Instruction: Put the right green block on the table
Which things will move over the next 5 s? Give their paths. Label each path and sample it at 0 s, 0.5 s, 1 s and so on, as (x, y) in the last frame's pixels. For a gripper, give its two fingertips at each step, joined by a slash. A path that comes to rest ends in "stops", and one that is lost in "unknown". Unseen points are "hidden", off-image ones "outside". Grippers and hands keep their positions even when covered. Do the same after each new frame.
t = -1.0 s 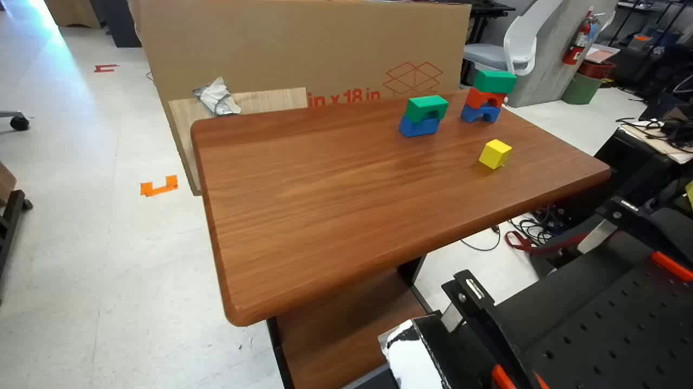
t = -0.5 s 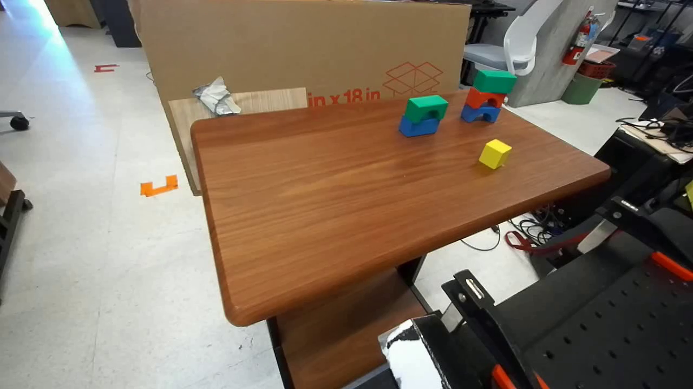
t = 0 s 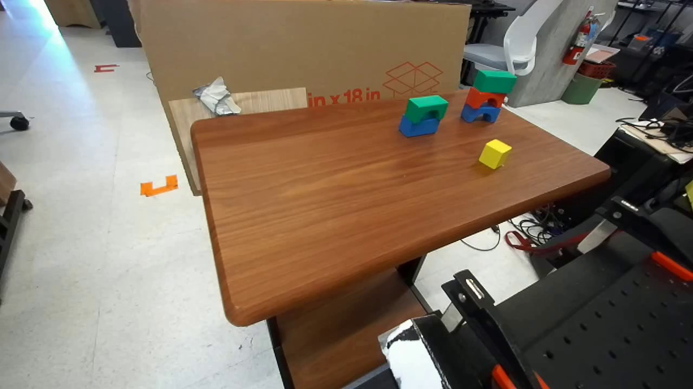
green rectangular block: (495, 82) (495, 82) (495, 82) (495, 82) (495, 82) (495, 82) (495, 82) (496, 81) (492, 71) (476, 81) (460, 118)
gripper: outside outside (609, 37)/(555, 40) (567, 53)/(519, 56) (539, 73)/(497, 75) (539, 76)/(500, 78) (522, 81)/(485, 83) (510, 84)/(485, 86) (507, 76)/(483, 78) (488, 70)/(463, 76) (470, 117)/(447, 132)

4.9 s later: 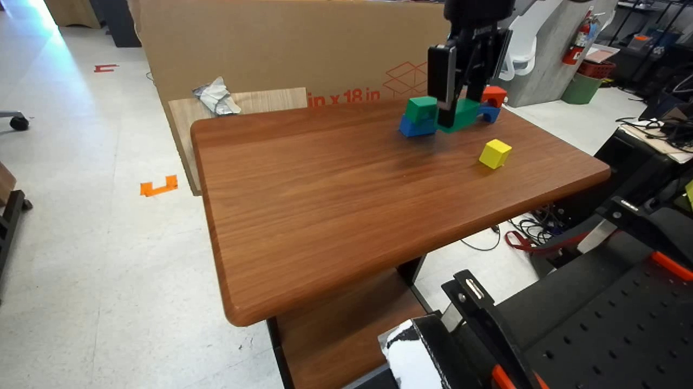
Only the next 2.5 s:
green rectangular block: (459, 115) (464, 141) (465, 150) (460, 155) stops
gripper: (470, 111)/(447, 125) (476, 138)/(454, 156) (480, 143)/(458, 161) (472, 151)/(451, 169) (473, 145)/(441, 170) (504, 114)/(466, 132)

